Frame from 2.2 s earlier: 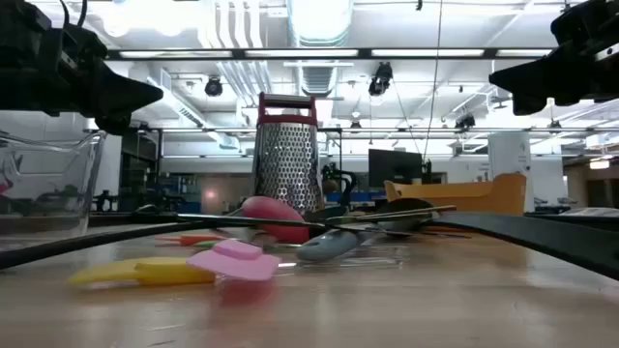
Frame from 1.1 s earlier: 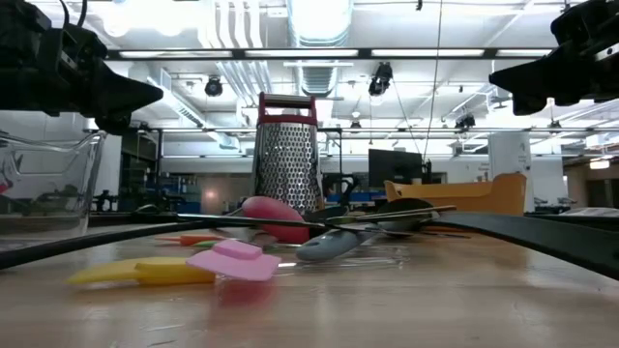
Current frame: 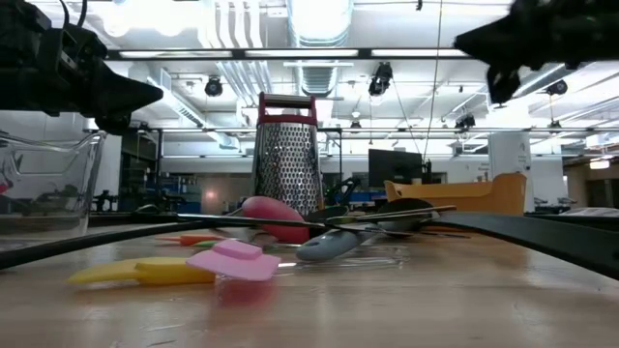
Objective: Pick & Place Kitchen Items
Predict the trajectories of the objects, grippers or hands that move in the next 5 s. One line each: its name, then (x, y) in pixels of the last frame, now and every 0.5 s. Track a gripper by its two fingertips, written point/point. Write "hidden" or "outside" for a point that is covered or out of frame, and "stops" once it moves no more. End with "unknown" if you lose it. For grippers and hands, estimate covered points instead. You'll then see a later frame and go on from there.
copper-coloured knife: (399, 214) (399, 214) (399, 214) (399, 214) (399, 214) (399, 213) (406, 198) (419, 187) (442, 162) (467, 147) (458, 165)
robot's right gripper: (450, 45)/(450, 48) (389, 108)/(390, 118) (398, 180)/(400, 185) (406, 206)/(406, 204) (420, 226)/(419, 222) (417, 224)/(417, 223) (425, 210)/(424, 210) (436, 199)/(436, 198) (455, 169)/(456, 167) (480, 153)/(483, 151) (474, 167)/(479, 165)

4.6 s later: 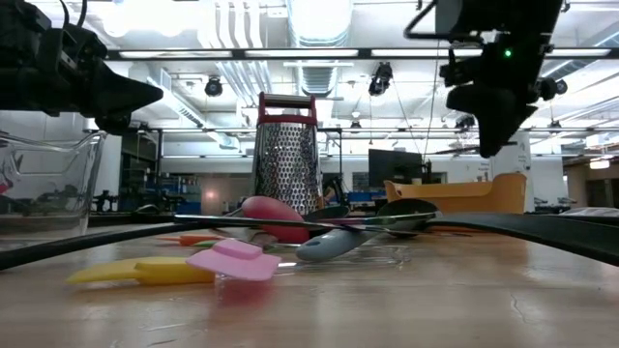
copper-coloured knife: (472, 148) (455, 169) (447, 192) (444, 194) (441, 195) stops
silver utensil: (372, 219) (372, 219) (372, 219) (372, 219) (372, 219) (372, 219) (372, 219) (372, 220) (374, 219) (384, 206) (399, 177)
robot's right gripper: (485, 157)/(489, 155) (476, 170)/(480, 168) (480, 184)/(484, 182) (431, 164)/(434, 164) (366, 165)/(375, 171) (344, 203)/(356, 205) (348, 218)/(357, 219) (351, 228)/(357, 228) (353, 226)/(355, 227) (367, 214)/(369, 214) (395, 182)/(397, 181)

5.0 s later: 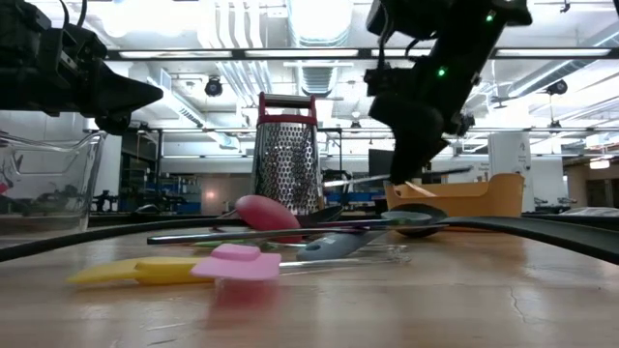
silver utensil: (399, 177) (435, 144) (448, 172) (451, 190) hidden hidden hidden hidden hidden hidden hidden
dark purple metal utensil: (360, 223) (360, 223) (360, 223) (360, 223) (360, 223) (360, 223) (360, 223) (360, 223) (360, 223) (360, 223) (371, 216)
robot's right gripper: (395, 182)/(397, 181) (424, 150)/(427, 149) (449, 181)/(452, 179) (453, 190)/(456, 189) (448, 192)/(458, 187) (421, 172)/(433, 169) (367, 128)/(378, 133) (314, 158)/(328, 168) (311, 226)/(329, 226) (323, 235)/(333, 234) (339, 231)/(341, 230)

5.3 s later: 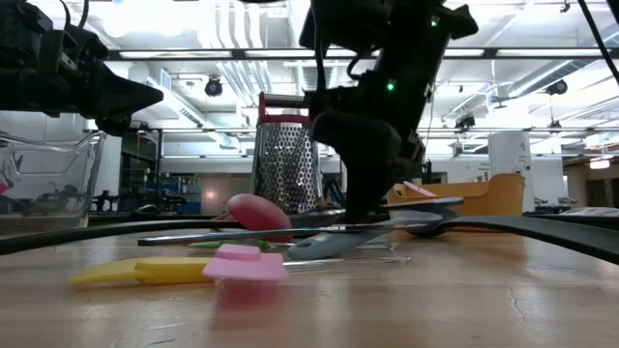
dark purple metal utensil: (380, 208) (393, 149) (420, 140) (433, 144) (438, 158) (442, 171) (438, 179) (432, 186) (427, 191) stops
robot's right gripper: (352, 219)/(354, 218) (370, 158)/(372, 157) (407, 137)/(410, 136) (436, 161)/(439, 159) (442, 175)/(445, 173) (448, 183)/(451, 181) (447, 183)/(450, 182) (445, 184)/(451, 181) (412, 164)/(415, 163) (330, 115)/(334, 119) (260, 123)/(263, 130)

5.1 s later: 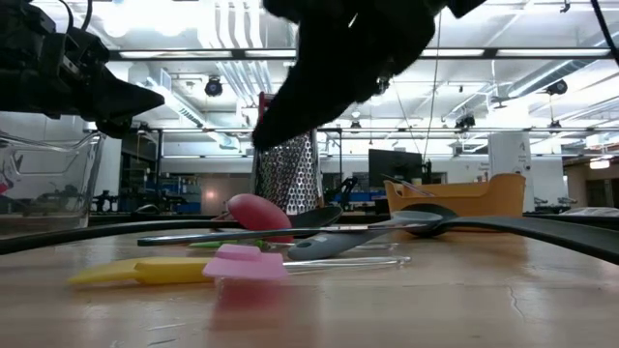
iridescent blue long utensil: (282, 233) (281, 235) (282, 226) (289, 180) (307, 135) (364, 106) (401, 135) (420, 155) (432, 169) (433, 191) (433, 191)
robot's right gripper: (257, 141)/(258, 147) (266, 238)/(265, 230) (269, 251)/(268, 245) (266, 227)/(266, 225) (293, 132)/(295, 132) (353, 110)/(356, 109) (388, 142)/(391, 140) (413, 161)/(416, 159) (422, 173)/(425, 171) (431, 181)/(432, 180) (404, 171)/(407, 170)

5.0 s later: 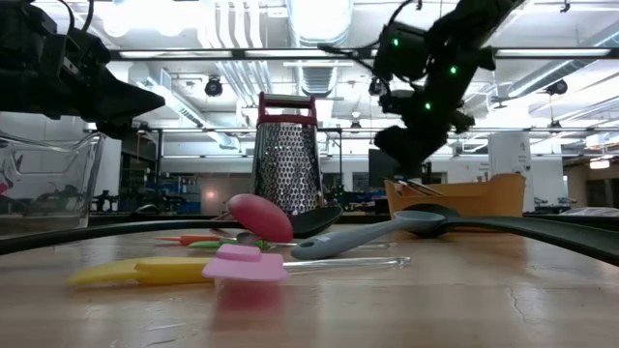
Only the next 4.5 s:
grey serving spoon: (367, 233) (367, 233) (367, 233) (367, 233) (367, 233) (367, 233) (367, 233) (369, 214) (373, 183) (377, 152)
black slotted spoon: (512, 227) (512, 227) (512, 227) (512, 227) (512, 227) (512, 227) (513, 226) (519, 228) (528, 230) (537, 233)
robot's right gripper: (404, 171)/(407, 170) (344, 143)/(349, 142) (319, 97)/(325, 108) (393, 145)/(402, 151) (400, 150)/(401, 161) (403, 204)/(387, 199) (395, 231)/(381, 222) (383, 239)/(375, 233) (378, 216)/(374, 214) (377, 160)/(375, 159)

